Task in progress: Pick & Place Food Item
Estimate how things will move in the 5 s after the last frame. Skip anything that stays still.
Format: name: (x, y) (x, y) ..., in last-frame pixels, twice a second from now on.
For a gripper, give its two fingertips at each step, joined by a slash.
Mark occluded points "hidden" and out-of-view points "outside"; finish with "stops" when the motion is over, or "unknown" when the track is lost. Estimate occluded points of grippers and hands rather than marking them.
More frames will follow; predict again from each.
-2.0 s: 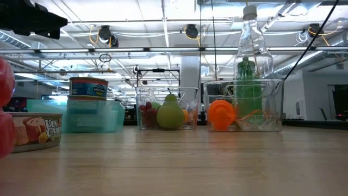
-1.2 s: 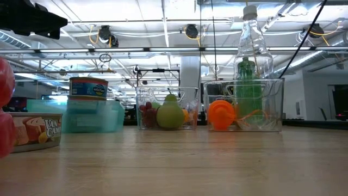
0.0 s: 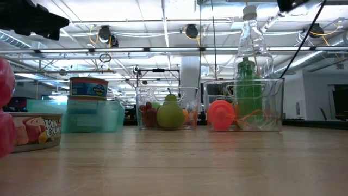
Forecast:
red bell pepper: (3, 108) (3, 108) (3, 108) (3, 108) (3, 108) hidden hidden (46, 27) hidden hidden hidden
robot's left gripper: (68, 22)/(66, 21) outside outside outside outside outside outside outside outside outside outside

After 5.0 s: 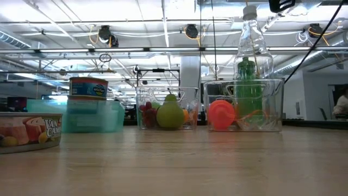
red bell pepper: hidden (89, 1) (120, 17) (144, 60) (157, 88) (154, 97) (153, 100) stops
robot's left gripper: outside outside (140, 24)/(147, 13) (156, 82)/(164, 79) (160, 91)/(167, 91) (152, 47)/(157, 39) outside (104, 25)/(104, 25) (105, 42)/(105, 41) (105, 45)/(105, 45) (105, 45)/(105, 44)

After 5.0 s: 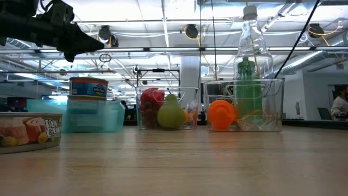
orange: hidden hidden (336, 113) (294, 114) (260, 114) (260, 114) (260, 114) (262, 114) (264, 114) (263, 114) (261, 103)
robot's left gripper: (105, 45)/(105, 44) (104, 52)/(104, 51) (103, 55)/(103, 54) (106, 42)/(106, 41) (148, 3)/(148, 3) (220, 19)/(221, 14) (260, 26)/outside (254, 78)/(256, 59) (266, 115)/(272, 106) (269, 132)/(277, 132) (279, 124)/(287, 121)
robot's right gripper: outside outside outside (291, 74)/(291, 74) (314, 15)/(314, 15) outside outside outside outside outside outside

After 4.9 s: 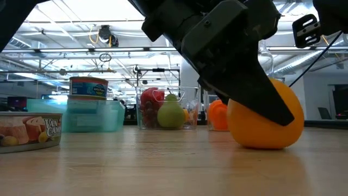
orange: (265, 113) (237, 58) (187, 12) (179, 56) (174, 92) (181, 101) stops
green Van Camp's can: (22, 132) (22, 132) (22, 132) (22, 132) (22, 132) (22, 132) (22, 132) (22, 132) (39, 133) (124, 130) (172, 127)
robot's left gripper: (279, 124)/(287, 121) (247, 51)/(246, 43) (189, 18)/(193, 16) (187, 69)/(192, 66) (175, 95)/(181, 94) (172, 72)/(179, 67) outside (52, 33)/(51, 33) (9, 120)/(9, 120) (134, 145)/(134, 145) (171, 108)/(171, 108)
robot's right gripper: outside (314, 5)/(314, 5) (313, 3)/(313, 3) (313, 2)/(313, 2) (313, 5)/(313, 5) (310, 8)/(310, 8) (299, 12)/(299, 12) (281, 16)/(281, 16) (281, 14)/(281, 14) (281, 13)/(281, 13) (282, 16)/(282, 16)

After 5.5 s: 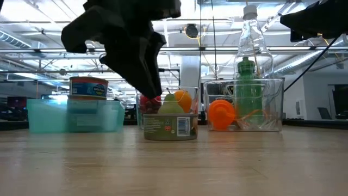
green Van Camp's can: (171, 127) (171, 127) (182, 127) (176, 127) (165, 127) (165, 127) (165, 127) (165, 127) (165, 127) (168, 128) (180, 128)
robot's left gripper: (162, 94)/(157, 97) (164, 103)/(156, 107) (163, 127)/(159, 131) (165, 123)/(165, 123) (167, 99)/(167, 99) (134, 104)/(134, 104) (133, 58)/(133, 58) (96, 53)/(96, 53) (116, 97)/(116, 97) (142, 140)/(142, 140) (156, 137)/(156, 137)
robot's right gripper: (281, 18)/(281, 18) (281, 17)/(281, 17) (281, 20)/(281, 20) (281, 21)/(281, 21) (286, 30)/(282, 31) (295, 48)/(291, 49) (261, 49)/(261, 49) (226, 54)/(226, 54) (194, 92)/(190, 90) (192, 102)/(182, 93) (207, 124)/(198, 115)

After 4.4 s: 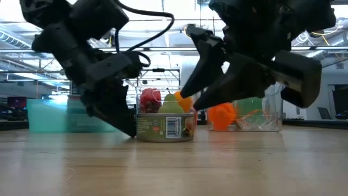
green Van Camp's can: (165, 127) (179, 128) (181, 128) (184, 127) (191, 123) (179, 117) (160, 112) (158, 112) (160, 112) stops
robot's left gripper: (136, 138)/(136, 138) (155, 136)/(155, 136) (161, 134)/(161, 134) (162, 131)/(163, 131) (173, 113)/(173, 113) (190, 85)/(190, 84) (186, 95)/(186, 95) (181, 57)/(181, 56) (147, 64)/(149, 61) (148, 93)/(162, 81) (160, 112)/(177, 106)
robot's right gripper: (190, 99)/(179, 89) (201, 117)/(192, 109) (208, 128)/(203, 123) (204, 129)/(204, 129) (202, 121)/(202, 121) (204, 126)/(203, 126) (203, 132)/(203, 132) (204, 132)/(204, 132) (197, 126)/(197, 126) (182, 112)/(182, 112) (180, 113)/(180, 113)

